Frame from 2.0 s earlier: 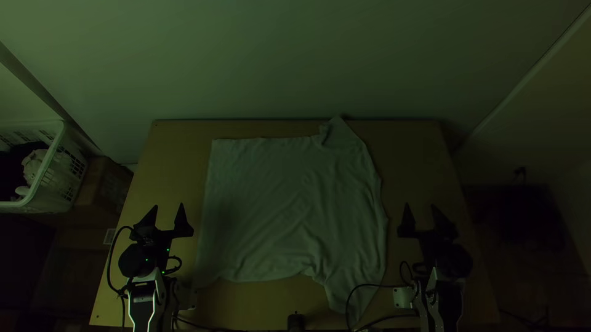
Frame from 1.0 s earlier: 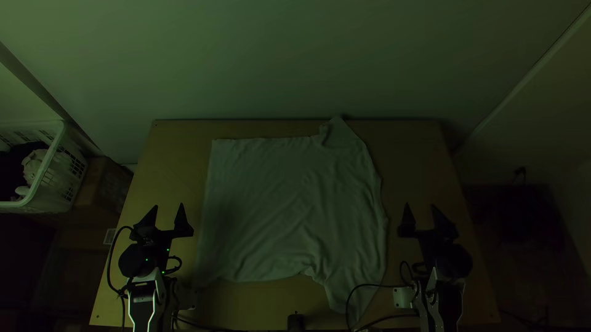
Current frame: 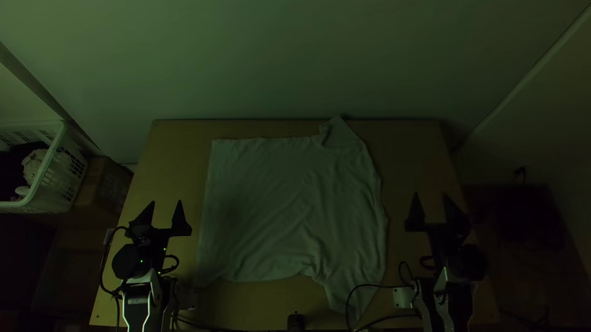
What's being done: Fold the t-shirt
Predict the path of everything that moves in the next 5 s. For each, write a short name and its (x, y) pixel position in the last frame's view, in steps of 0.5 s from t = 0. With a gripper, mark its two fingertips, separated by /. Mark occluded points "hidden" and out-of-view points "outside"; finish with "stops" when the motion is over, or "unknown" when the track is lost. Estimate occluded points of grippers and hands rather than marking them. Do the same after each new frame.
robot's left gripper: (154, 201)/(184, 200) (138, 172)/(171, 170) (145, 132)/(176, 132) (175, 121)/(202, 122) (191, 127)/(214, 127) (197, 139)/(219, 138) (201, 140)/(222, 140) (207, 139)/(228, 140) stops
robot's right gripper: (413, 192)/(443, 192) (430, 150)/(464, 150) (420, 111)/(453, 111) (389, 104)/(417, 104) (371, 110)/(395, 112) (366, 109)/(389, 112) (361, 112)/(382, 115) (356, 122)/(377, 127) (352, 132)/(371, 136) (345, 135)/(364, 138) (346, 134)/(366, 137)

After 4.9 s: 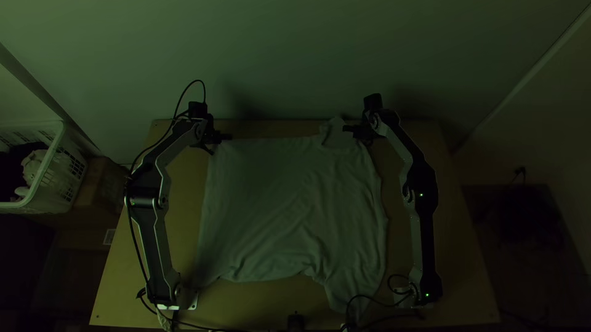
robot's left gripper: (205, 137)/(227, 138) (202, 123)/(224, 124) (200, 129)/(222, 129) (197, 139)/(220, 139) (195, 150)/(217, 150) (194, 167)/(217, 167) (195, 174)/(218, 174) (188, 169)/(212, 169) (180, 191)/(206, 193) (175, 225)/(201, 227) (174, 230)/(200, 232)
robot's right gripper: (346, 134)/(366, 137) (354, 123)/(374, 127) (356, 126)/(377, 129) (356, 137)/(378, 138) (359, 154)/(382, 154) (359, 172)/(383, 171) (361, 186)/(383, 185) (369, 185)/(394, 185) (376, 210)/(403, 209) (372, 243)/(398, 244) (365, 258)/(391, 258)

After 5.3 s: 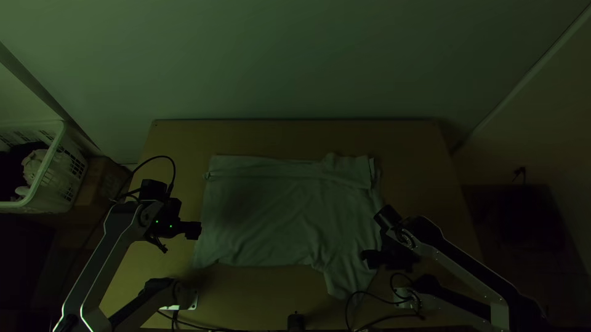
light grey t-shirt: (294, 215) (294, 215) (294, 215) (294, 215) (294, 215) (294, 215) (297, 212) (297, 204) (296, 193) (295, 186) (293, 182)
robot's left gripper: (174, 232)/(200, 234) (174, 235)/(200, 238) (169, 252)/(193, 260) (177, 256)/(198, 269) (186, 254)/(203, 272) (185, 248)/(203, 265) (180, 236)/(200, 251) (181, 214)/(202, 227) (186, 189)/(207, 201) (190, 167)/(210, 178) (193, 161)/(213, 170)
robot's right gripper: (363, 267)/(389, 267) (359, 272)/(385, 271) (358, 272)/(383, 271) (358, 272)/(383, 271) (358, 272)/(383, 271) (359, 268)/(385, 268) (369, 251)/(394, 253) (368, 232)/(394, 236) (370, 208)/(395, 212) (366, 185)/(390, 190) (364, 168)/(386, 173)

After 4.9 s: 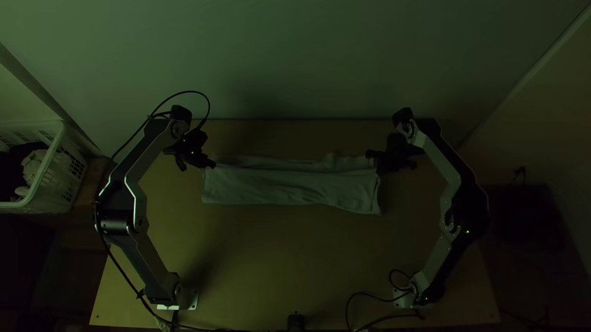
light grey t-shirt: (294, 183) (293, 182) (293, 182) (293, 182) (293, 182) (294, 182) (295, 182) (257, 183) (219, 184) (222, 182) (235, 180)
robot's left gripper: (193, 161)/(213, 171) (194, 164)/(214, 172) (197, 163)/(216, 165) (192, 173)/(208, 168) (198, 177)/(211, 171) (223, 177)/(236, 173) (226, 177)/(243, 173) (187, 178)/(207, 173) (138, 177)/(164, 175) (148, 153)/(176, 163) (188, 141)/(214, 153)
robot's right gripper: (365, 169)/(388, 174) (362, 166)/(384, 170) (372, 162)/(395, 166) (391, 135)/(416, 141) (396, 126)/(423, 133) (392, 130)/(419, 137) (388, 140)/(416, 146) (382, 147)/(408, 153) (382, 152)/(409, 157) (383, 155)/(409, 161) (386, 162)/(413, 168)

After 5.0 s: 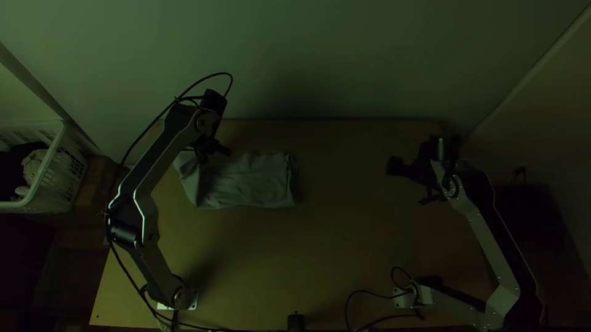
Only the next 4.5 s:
light grey t-shirt: (235, 180) (247, 181) (252, 182) stops
robot's left gripper: (188, 141)/(214, 153) (233, 148)/(255, 162) (270, 167)/(291, 182) (261, 155)/(286, 167) (205, 127)/(236, 132) (138, 136)/(174, 137) (133, 171)/(168, 171) (135, 198)/(170, 196) (150, 200)/(181, 198) (155, 204)/(185, 202)
robot's right gripper: (386, 162)/(413, 168) (389, 165)/(415, 171) (386, 172)/(411, 179) (386, 161)/(413, 166) (399, 125)/(430, 127) (420, 106)/(456, 105) (427, 155)/(463, 152) (421, 189)/(456, 185) (412, 192)/(445, 188) (399, 200)/(426, 200)

